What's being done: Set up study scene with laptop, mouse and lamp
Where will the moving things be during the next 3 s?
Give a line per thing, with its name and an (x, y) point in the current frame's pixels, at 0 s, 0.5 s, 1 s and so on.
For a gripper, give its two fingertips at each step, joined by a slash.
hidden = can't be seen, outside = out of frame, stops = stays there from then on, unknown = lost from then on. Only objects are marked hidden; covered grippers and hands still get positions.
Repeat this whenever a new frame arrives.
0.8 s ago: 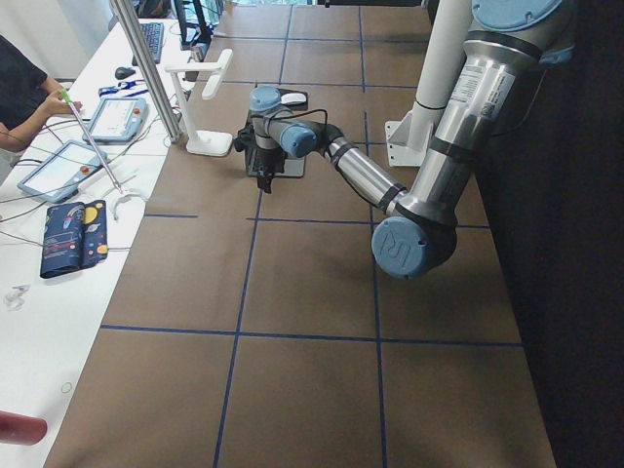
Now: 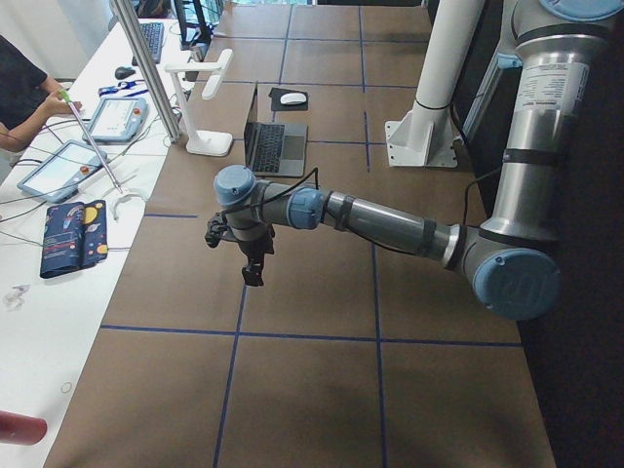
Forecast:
robot's left gripper: (260, 283)/(270, 254) (268, 302)/(276, 270) (269, 318)/(277, 285) (273, 319)/(281, 285) (274, 314)/(281, 282) (275, 309)/(283, 277) (273, 307)/(282, 275)

